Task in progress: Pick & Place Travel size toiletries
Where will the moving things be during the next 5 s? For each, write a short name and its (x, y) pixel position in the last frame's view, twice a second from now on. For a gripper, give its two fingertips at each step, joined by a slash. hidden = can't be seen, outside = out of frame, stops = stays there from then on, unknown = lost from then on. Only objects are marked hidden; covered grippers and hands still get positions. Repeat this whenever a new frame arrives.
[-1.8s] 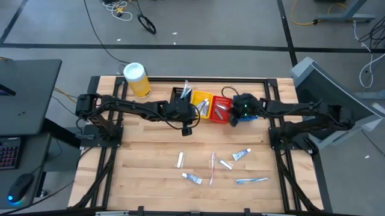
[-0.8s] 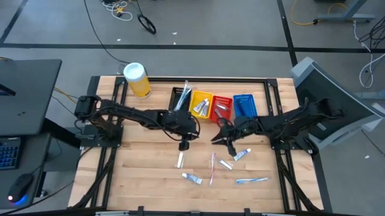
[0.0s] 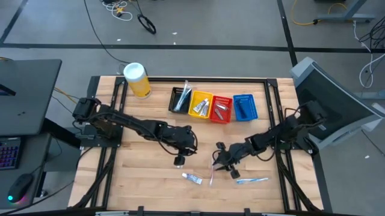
pink wrapped toothbrush: (212, 169) (211, 168) (210, 166) (211, 160) (209, 141) (209, 119) (203, 109) (209, 106) (208, 109) (207, 112) (206, 115)
robot's left gripper: (197, 150)/(197, 153) (197, 150)/(196, 153) (197, 150)/(196, 153) (190, 142)/(190, 145) (185, 111)/(186, 114) (188, 111)/(189, 115) (197, 114)/(197, 117) (198, 113)/(198, 117) (202, 107)/(203, 113) stops
robot's right gripper: (215, 170)/(212, 165) (210, 171)/(207, 166) (211, 167)/(208, 163) (209, 158)/(208, 157) (205, 136)/(205, 135) (210, 120)/(210, 119) (202, 111)/(203, 110) (212, 106)/(213, 105) (224, 113)/(224, 111) (213, 115)/(213, 114) (206, 115)/(206, 113)

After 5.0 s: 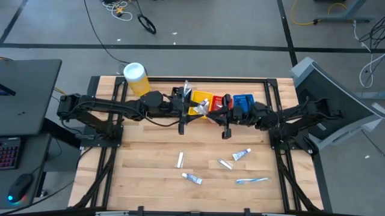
pink wrapped toothbrush: (206, 115) (203, 112) (200, 110) (191, 105) (180, 97) (177, 95) stops
robot's left gripper: (203, 105)/(203, 114) (203, 106)/(203, 113) (202, 108)/(202, 109) (195, 100)/(196, 101) (182, 89)/(183, 90) (178, 90)/(178, 90) (177, 93)/(178, 94) (178, 90)/(181, 93) (185, 96)/(188, 100) (191, 113)/(193, 118) (192, 116)/(194, 121)
robot's right gripper: (206, 115)/(206, 113) (203, 115)/(203, 114) (199, 115)/(199, 113) (199, 111)/(200, 108) (210, 102)/(211, 100) (210, 101)/(211, 98) (210, 101)/(211, 99) (210, 101)/(211, 99) (209, 100)/(210, 97) (212, 126)/(212, 123) (232, 161)/(231, 157)

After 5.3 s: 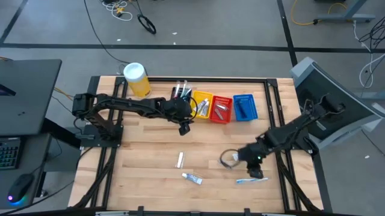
blue wrapped toothbrush: (252, 180) (252, 180) (250, 180) (248, 179) (244, 177) (239, 175) (231, 168) (215, 144) (202, 126) (200, 124) (200, 123)
robot's left gripper: (192, 116)/(194, 121) (193, 116)/(194, 121) (197, 113)/(197, 119) (197, 113)/(198, 119) (197, 113)/(198, 119) (197, 113)/(197, 119) (199, 115)/(199, 120) (199, 120)/(200, 125) stops
robot's right gripper: (248, 172)/(247, 168) (256, 185)/(255, 180) (256, 185)/(255, 180) (253, 181)/(252, 176) (253, 179)/(253, 173) (250, 174)/(250, 171) (229, 165)/(229, 165) (213, 136)/(213, 136) (205, 125)/(204, 125) (202, 123)/(202, 123) (201, 122)/(201, 122)

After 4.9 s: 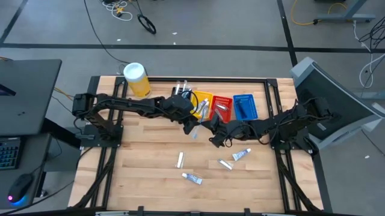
blue wrapped toothbrush: (200, 123) (200, 122) (201, 120) (202, 118) (201, 116) (201, 114) (201, 111) (194, 100) (189, 94) (188, 95) (187, 97)
robot's left gripper: (198, 119)/(200, 123) (199, 118)/(200, 122) (197, 112)/(200, 116) (198, 114)/(200, 119) (198, 113)/(200, 118) (198, 112)/(199, 114) (198, 113)/(199, 113) (191, 104)/(191, 104) (187, 96)/(187, 96) (185, 96)/(185, 96) (184, 96)/(187, 98)
robot's right gripper: (201, 123)/(201, 123) (201, 120)/(201, 120) (205, 121)/(204, 121) (204, 116)/(204, 116) (202, 114)/(202, 114) (201, 113)/(201, 113) (202, 113)/(202, 113) (203, 113)/(203, 111) stops

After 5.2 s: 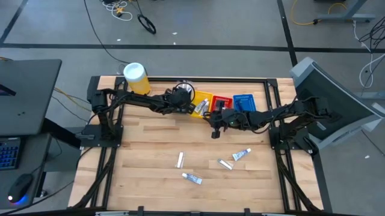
small toothpaste tube: (192, 178) (192, 178) (192, 178) (192, 178) (192, 178) (192, 178) (192, 178) (193, 178) (194, 177) (196, 171) (202, 143)
robot's left gripper: (184, 97)/(188, 99) (185, 97)/(188, 100) (192, 103)/(195, 106) (196, 123)/(198, 127) (197, 153)/(196, 158) (197, 162)/(196, 167) (195, 167)/(193, 173) (190, 173)/(187, 181) (190, 172)/(187, 179) (193, 171)/(192, 175) (198, 143)/(199, 147)
robot's right gripper: (203, 117)/(203, 115) (203, 115)/(204, 113) (203, 115)/(204, 113) (203, 115)/(204, 113) (204, 116)/(204, 114) (203, 120)/(203, 118) (206, 134)/(206, 132) (206, 133)/(206, 131) (206, 133)/(206, 131) (206, 133)/(206, 131) (216, 131)/(217, 129)

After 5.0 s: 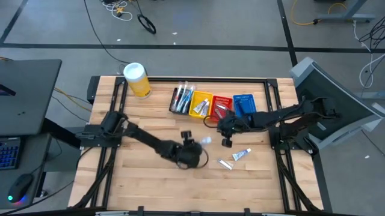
small toothpaste tube: (202, 143) (215, 113) (206, 103) (202, 104) stops
robot's left gripper: (198, 143)/(199, 147) (209, 113)/(211, 117) (202, 104)/(204, 107) (199, 104)/(201, 109) (203, 106)/(206, 111) (196, 116)/(199, 121) (188, 131)/(191, 136) (185, 145)/(189, 150) (181, 156)/(185, 160) (180, 154)/(184, 158) (179, 154)/(183, 158)
robot's right gripper: (216, 131)/(217, 129) (224, 123)/(225, 121) (224, 120)/(225, 118) (224, 120)/(225, 118) (224, 120)/(225, 118) (224, 120)/(225, 118) (221, 123)/(221, 121) (219, 125)/(219, 123) (219, 137)/(219, 135) stops

